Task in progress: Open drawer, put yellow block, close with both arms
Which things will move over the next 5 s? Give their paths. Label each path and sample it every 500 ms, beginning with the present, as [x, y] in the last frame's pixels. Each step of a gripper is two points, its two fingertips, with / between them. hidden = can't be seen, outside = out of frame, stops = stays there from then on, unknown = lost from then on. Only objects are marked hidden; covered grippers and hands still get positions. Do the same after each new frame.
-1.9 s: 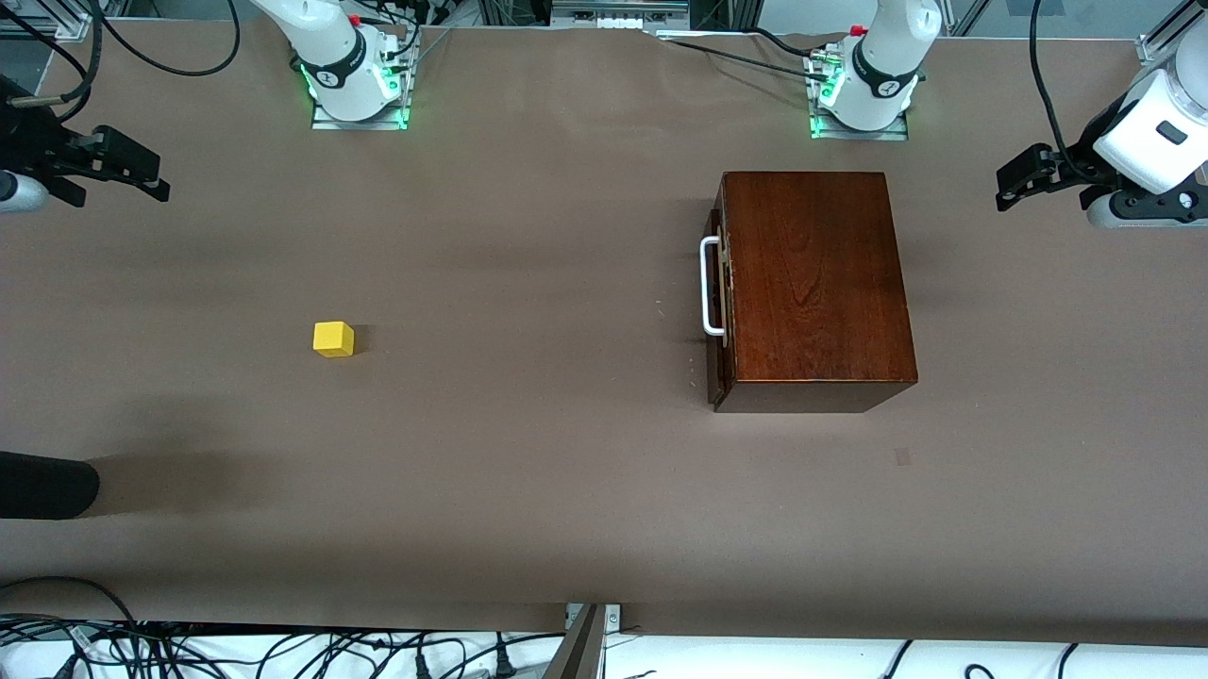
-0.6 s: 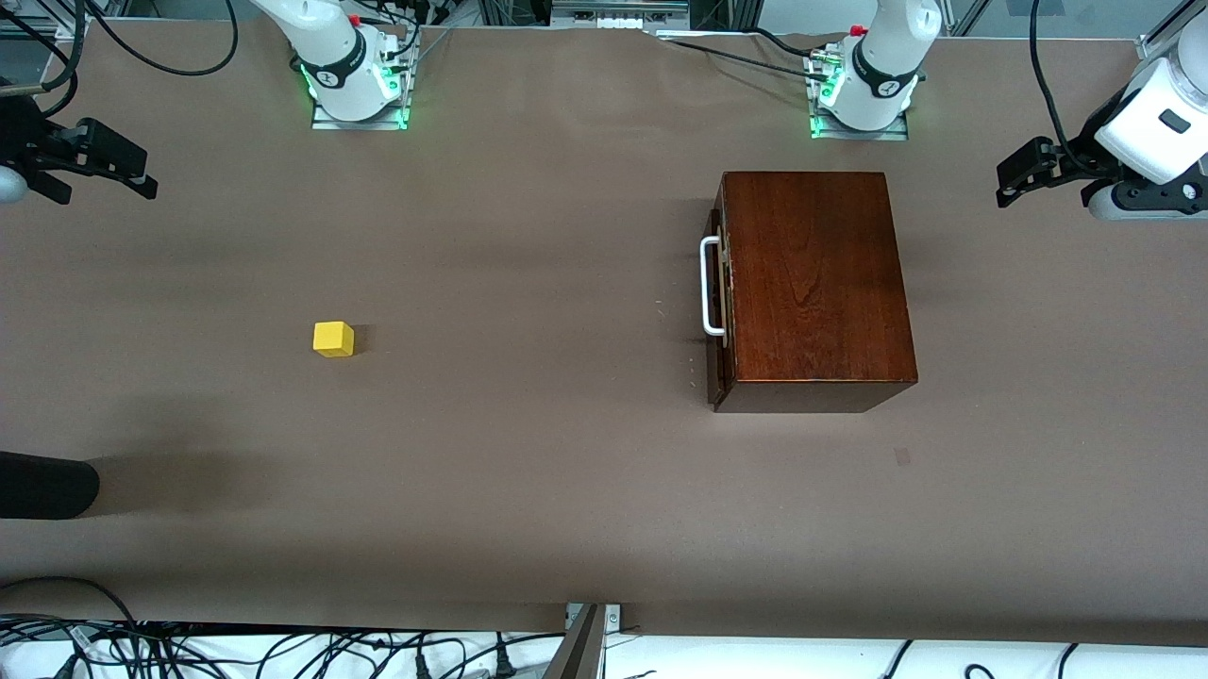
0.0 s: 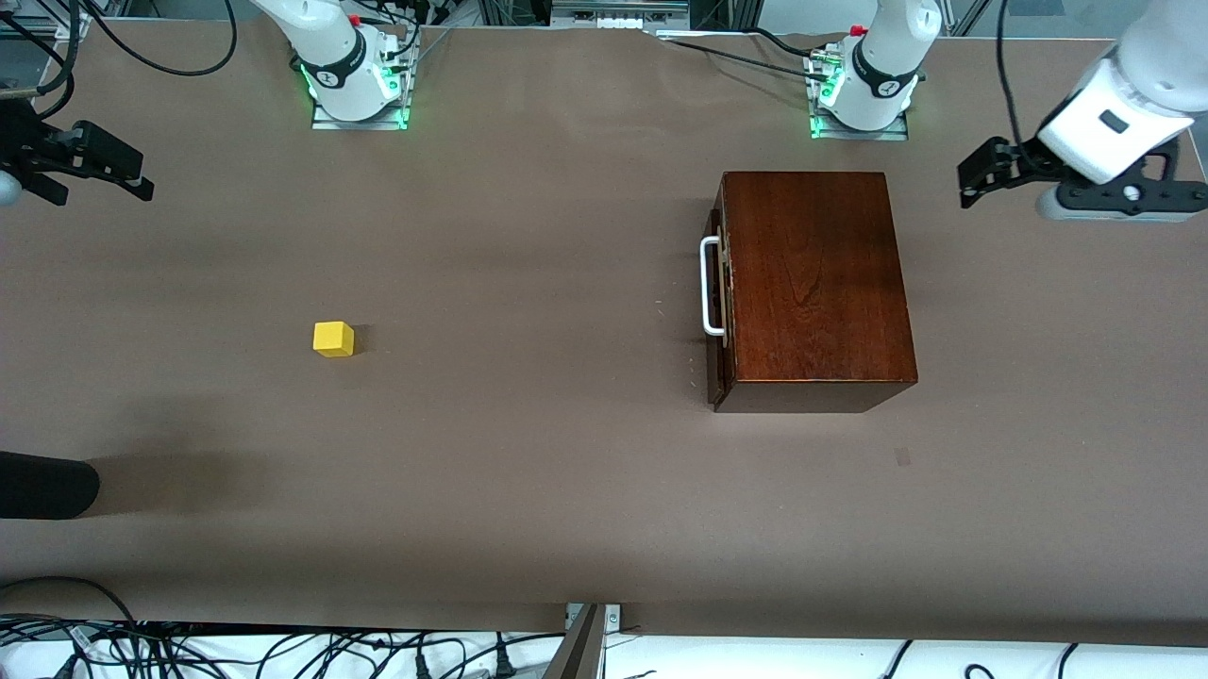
robot's left gripper: [963, 200]/[1042, 202] [828, 227]/[901, 226] [693, 245]/[756, 239] [641, 263]/[697, 256] [646, 287]/[700, 281] [660, 301]/[714, 295] [657, 300]/[710, 294] [653, 301]/[705, 295] stops
robot's right gripper: [70, 198]/[148, 195] [67, 205]/[146, 201] [83, 207]/[162, 200] [90, 210]/[169, 202] [101, 220]/[179, 211] [132, 218]/[212, 203] [150, 212]/[229, 196] stops

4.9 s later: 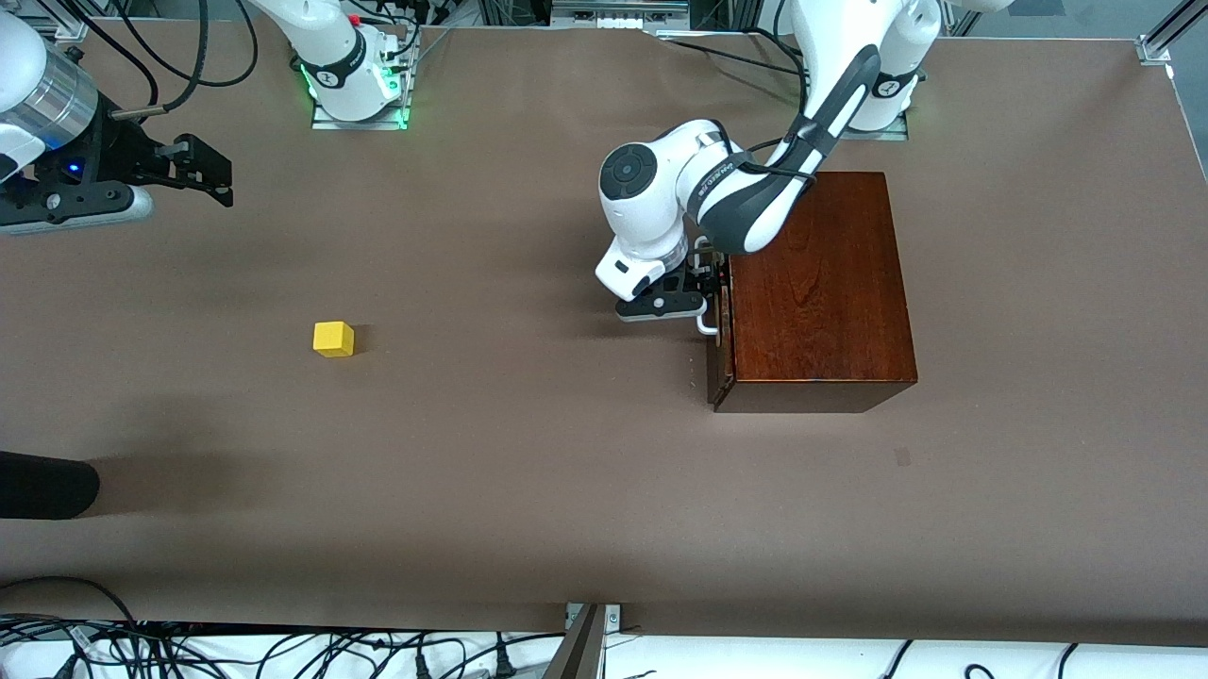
wooden drawer with white handle: [789, 289] [777, 289] [759, 289] [743, 289] [730, 289] [721, 289] stops
robot's left gripper: [649, 304]/[701, 299] [638, 304]/[689, 299] [619, 303]/[671, 298] [600, 301]/[652, 297] [591, 301]/[642, 297] [579, 301]/[631, 298] [580, 300]/[631, 295] [571, 270]/[624, 264] [589, 259]/[645, 250] [678, 247]/[745, 239] [834, 226]/[910, 223]
robot's right gripper: [147, 209]/[226, 200] [153, 211]/[232, 202] [155, 217]/[233, 207] [152, 222]/[231, 212] [156, 226]/[234, 218] [188, 250]/[259, 242] [238, 287]/[298, 283] [274, 307]/[327, 303] [293, 325]/[343, 322] [306, 338]/[354, 335] [320, 342]/[350, 341]

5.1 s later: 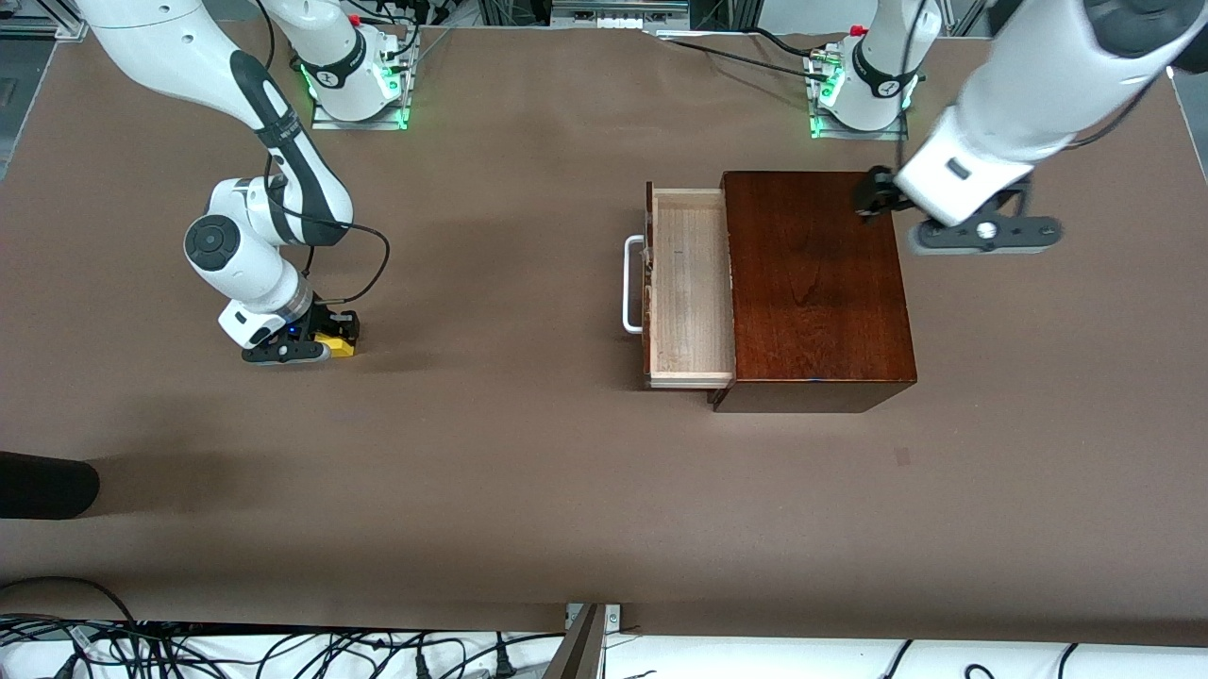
yellow block: [334, 339] [327, 335] [344, 303] [370, 273] [486, 268] [601, 263] [638, 255] [661, 260] [678, 268] [681, 276] [681, 281]
robot's left gripper: [868, 216]/[945, 214] [955, 209]/[1030, 209] [961, 207]/[1036, 206] [966, 210]/[1042, 209] [970, 216]/[1047, 215] [961, 220]/[1037, 220] stops
robot's right gripper: [321, 342]/[349, 341] [310, 335]/[339, 333] [296, 313]/[330, 311] [360, 270]/[399, 271] [505, 251]/[541, 260] [603, 254]/[633, 273] [629, 248]/[654, 271] [655, 250]/[674, 275] [680, 255]/[696, 279] [677, 267]/[693, 291] [680, 272]/[694, 296]

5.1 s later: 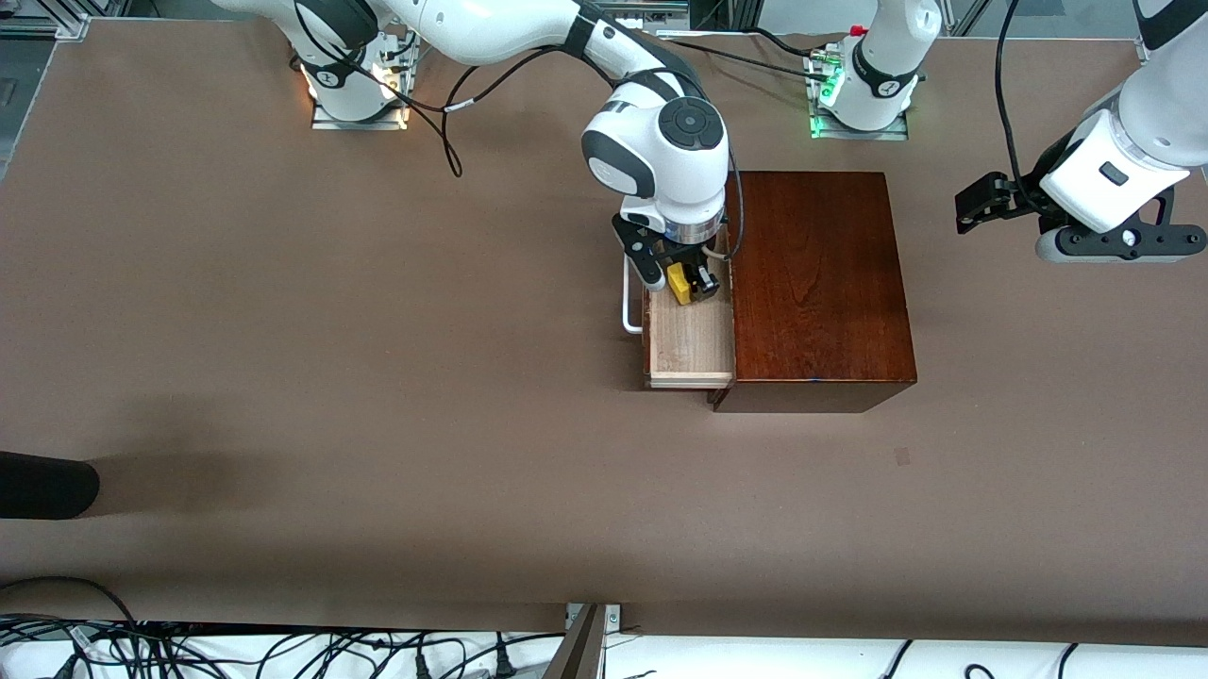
robot's left gripper: [962, 225]/[1038, 225] [962, 225]/[1038, 225] [962, 225]/[1038, 225] [962, 225]/[1039, 225] [962, 225]/[1038, 225] [961, 225]/[1037, 225] [939, 238]/[1014, 241] [884, 243]/[957, 252] [814, 232]/[887, 238] [669, 243]/[729, 221] [581, 250]/[621, 213]
robot's right gripper: [680, 272]/[694, 296] [676, 261]/[701, 302] [676, 261]/[701, 302] [634, 242]/[671, 284] [492, 231]/[557, 257] [319, 260]/[394, 268] [187, 257]/[264, 254] [149, 252]/[226, 246] [165, 252]/[241, 244] [162, 256]/[238, 248] [158, 273]/[234, 268]

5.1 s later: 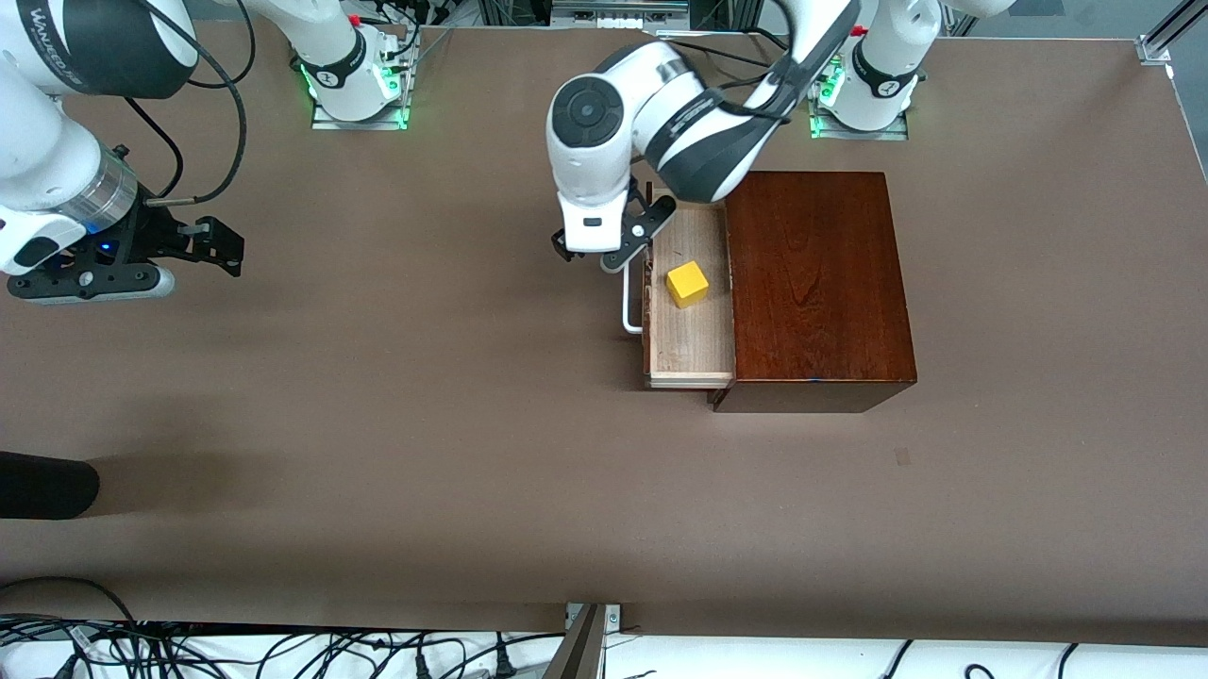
wooden drawer with white handle: [717, 289] [717, 289] [717, 289] [718, 289] [723, 290] [738, 290] [771, 289] [793, 289] stops
robot's left gripper: [577, 250]/[613, 215] [593, 250]/[599, 244] [614, 268]/[615, 268] [616, 272]/[617, 271] [637, 284]/[637, 283] [653, 284]/[654, 284] [711, 291]/[711, 290] [702, 276]/[705, 274] [713, 261]/[749, 243] [843, 238]/[913, 219] [972, 222]/[1047, 216]
robot's right gripper: [158, 274]/[233, 269] [173, 280]/[246, 275] [175, 267]/[246, 261] [162, 238]/[236, 232] [140, 226]/[211, 223] [105, 233]/[182, 232] [104, 231]/[181, 231] [89, 220]/[165, 222] [85, 204]/[162, 206] [80, 193]/[157, 196] [109, 197]/[182, 196]

